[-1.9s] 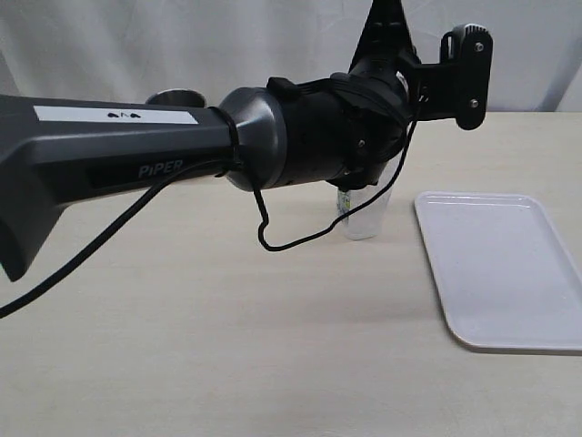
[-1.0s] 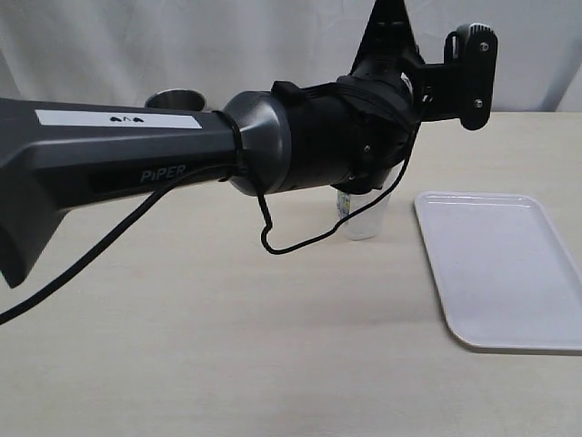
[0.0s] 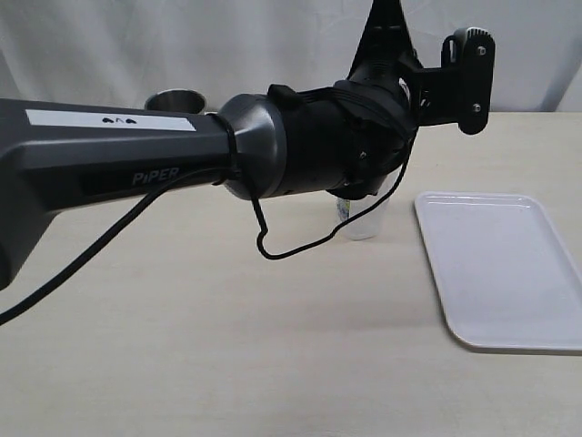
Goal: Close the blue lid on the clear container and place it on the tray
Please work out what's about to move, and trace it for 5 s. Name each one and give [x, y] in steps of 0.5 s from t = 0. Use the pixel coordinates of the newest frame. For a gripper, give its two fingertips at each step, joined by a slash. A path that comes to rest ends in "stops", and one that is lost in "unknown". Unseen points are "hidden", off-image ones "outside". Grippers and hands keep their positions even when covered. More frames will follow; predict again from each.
blue lid: hidden [382, 98] hidden [384, 115] [385, 116] [389, 121] [394, 127] [382, 126] [380, 126] [391, 127] [382, 127]
robot's left gripper: [397, 55]/[397, 63] [401, 50]/[401, 58] [393, 70]/[393, 77] [384, 105]/[385, 112] [388, 119]/[389, 126] [384, 132]/[385, 139] [402, 142]/[402, 149] [391, 134]/[391, 141] [389, 133]/[389, 140] [400, 135]/[399, 142] [397, 123]/[395, 130]

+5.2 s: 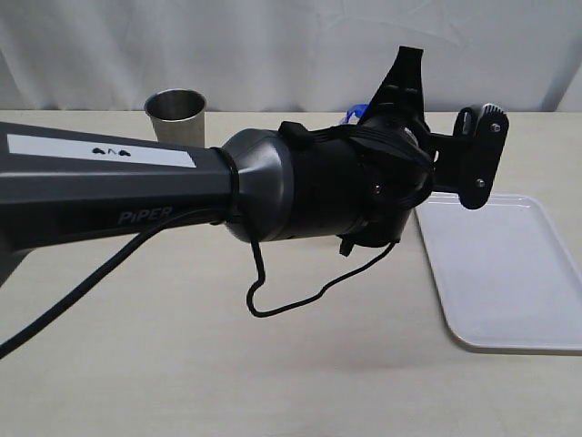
blue lid: [378, 127] [376, 127] [374, 127] [373, 123] [373, 117] [373, 117] [372, 119] [371, 123] [371, 126] stops
robot's left gripper: [396, 122]/[395, 129] [396, 121]/[395, 129] [388, 136]/[387, 143] [376, 149]/[375, 156] stops

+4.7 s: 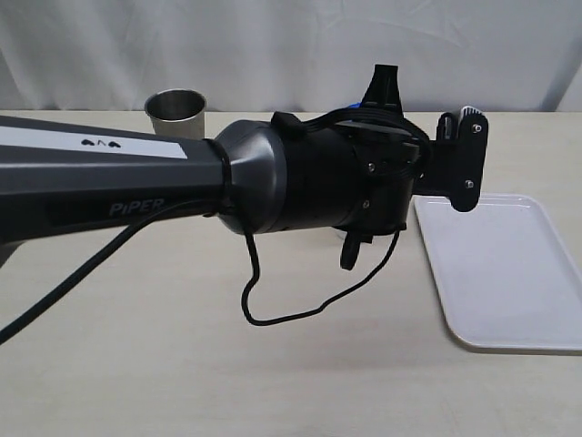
robot's left gripper: [379, 146]/[378, 153] [379, 146]/[378, 153] [376, 126]/[372, 172] [365, 77]/[383, 128] [281, 68]/[283, 70] outside [272, 62]/[273, 64] [301, 79]/[303, 80] [300, 101]/[301, 103] [304, 104]/[305, 105] [309, 107]/[310, 108]
robot's right gripper: outside outside outside outside outside outside outside [513, 179]/[517, 178] [449, 154]/[453, 153] [501, 53]/[504, 52] [465, 157]/[467, 155]

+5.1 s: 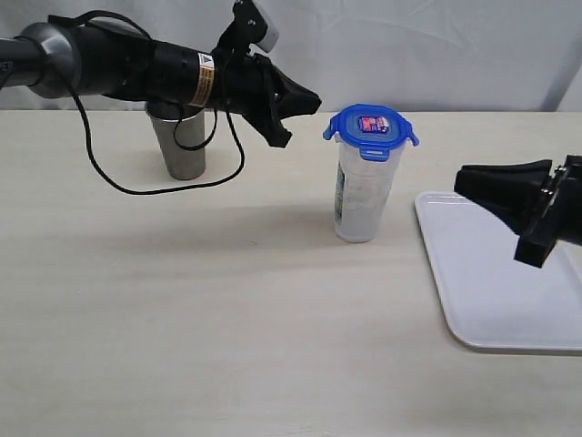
robot's left gripper: [317, 103]/[318, 105] [329, 97]/[331, 99] [327, 112]/[329, 114] [328, 126]/[329, 128] [328, 121]/[329, 123] [334, 121]/[335, 123] [333, 126]/[334, 127] [322, 123]/[323, 125] [316, 123]/[317, 124] stops
robot's right gripper: [454, 179]/[456, 177] [405, 198]/[407, 196] [405, 196]/[407, 194] [393, 195]/[395, 193] [393, 195]/[396, 193] [393, 195]/[396, 193] [393, 195]/[396, 193] [408, 194]/[410, 193] [427, 93]/[429, 93] [370, 109]/[373, 109] [366, 123]/[368, 123]

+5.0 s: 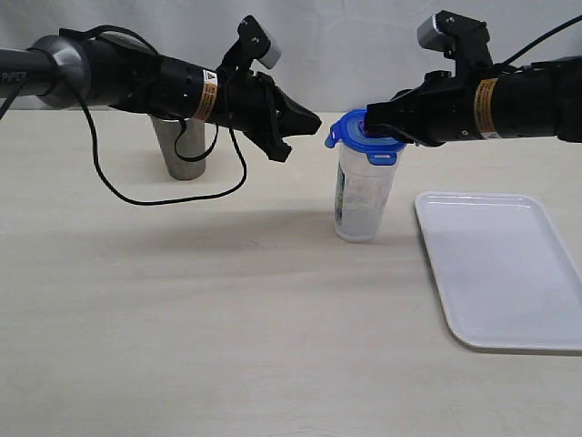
clear plastic container: [366, 182] [366, 182] [366, 182] [366, 182] [366, 182] [365, 183] [363, 183] [362, 183] [362, 183] [354, 184] [309, 181]
blue lid: [373, 135] [373, 135] [373, 135] [373, 135] [373, 135] [370, 136] [370, 136] [369, 136] [370, 136] [364, 138] [316, 132]
robot's left gripper: [317, 124]/[318, 125] [283, 138]/[284, 140] [292, 144]/[293, 146] [305, 166]/[332, 217] [328, 170]/[354, 223] [335, 171]/[361, 226] [345, 160]/[376, 210] [352, 165]/[386, 213] [363, 159]/[398, 201] [361, 173]/[387, 208] [340, 166]/[353, 205]
robot's right gripper: [366, 123]/[368, 123] [365, 123]/[368, 123] [365, 123]/[368, 123] [365, 123]/[368, 123] [365, 123]/[368, 123] [363, 123]/[366, 123] [362, 124]/[365, 123] [362, 124]/[365, 123] [362, 124]/[365, 124] [359, 121]/[367, 121] [355, 69]/[383, 75]

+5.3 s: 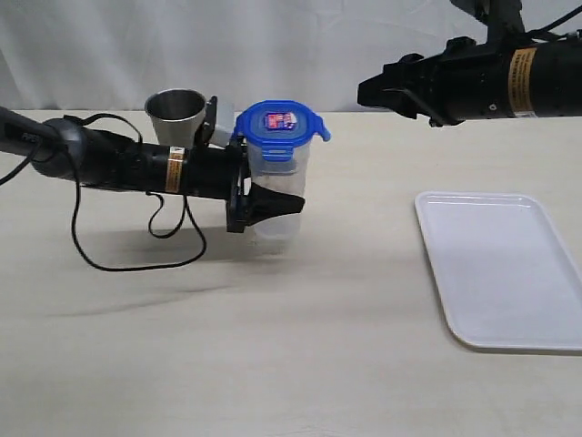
clear plastic container: [277, 178] [225, 182] [221, 193] [224, 198] [226, 202] [226, 207] [221, 212] [216, 216] [216, 214] [222, 205] [225, 204]
blue lid: [280, 127] [232, 134] [223, 145] [223, 149] [225, 153] [225, 158] [220, 165] [215, 171] [213, 169] [217, 159] [219, 157]
robot's left gripper: [300, 166]/[307, 204] [231, 167]/[252, 205] [231, 185]/[252, 225] [237, 182]/[257, 223] [241, 183]/[260, 225] [240, 189]/[259, 232] [235, 201]/[253, 243] [232, 201]/[250, 243] [230, 201]/[249, 243] [241, 188]/[260, 231] [242, 188]/[260, 230]
robot's right gripper: [358, 86]/[384, 91] [401, 64]/[437, 61] [283, 101]/[312, 105] [244, 143]/[274, 146] [242, 121]/[276, 120] [238, 151]/[267, 150] [229, 174]/[257, 176] [220, 173]/[245, 178] [217, 177]/[241, 180] [233, 136]/[261, 119] [223, 175]/[230, 133]

